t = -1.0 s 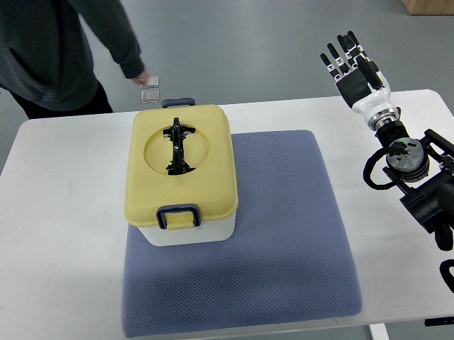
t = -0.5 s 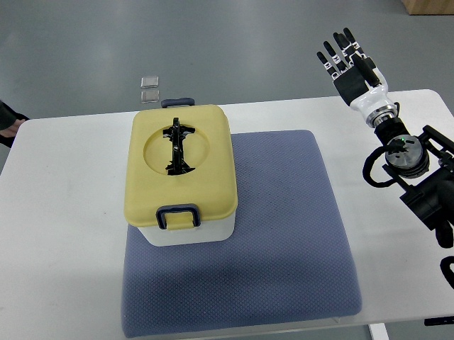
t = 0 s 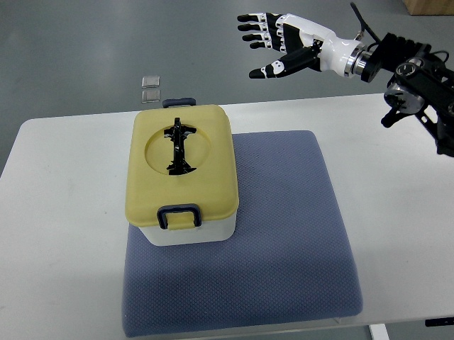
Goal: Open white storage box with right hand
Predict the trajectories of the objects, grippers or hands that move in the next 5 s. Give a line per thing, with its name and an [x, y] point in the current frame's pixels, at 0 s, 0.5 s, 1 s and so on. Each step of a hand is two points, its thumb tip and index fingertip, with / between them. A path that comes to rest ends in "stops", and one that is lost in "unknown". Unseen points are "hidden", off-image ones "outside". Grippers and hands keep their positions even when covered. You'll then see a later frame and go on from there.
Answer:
yellow box lid with black handle: [181, 164] [181, 164] [181, 164] [181, 164] [181, 164] [168, 161] [221, 151] [274, 142] [318, 142] [316, 179] [290, 192]
right white and black robot hand: [250, 74]/[238, 18] [243, 118]/[182, 83] [199, 140]/[135, 110] [189, 157]/[128, 129] [182, 149]/[128, 134] [174, 139]/[148, 140] [232, 126]/[207, 127] [290, 114]/[267, 114] [337, 113]/[315, 112] [332, 153]/[312, 151] [302, 169]/[275, 165]

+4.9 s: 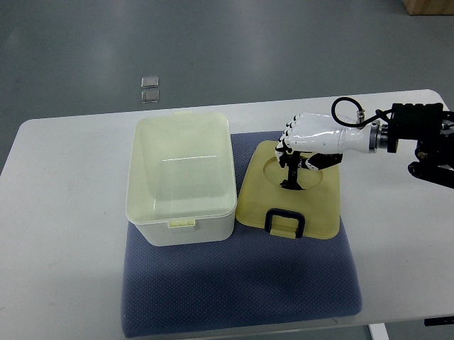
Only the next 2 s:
yellow box lid with black handle: [291, 189] [289, 202] [294, 202] stops
right white and black robot hand: [303, 164]/[282, 164] [306, 184]/[256, 165] [334, 163]/[283, 136] [358, 70]/[334, 51] [373, 13]/[365, 0]

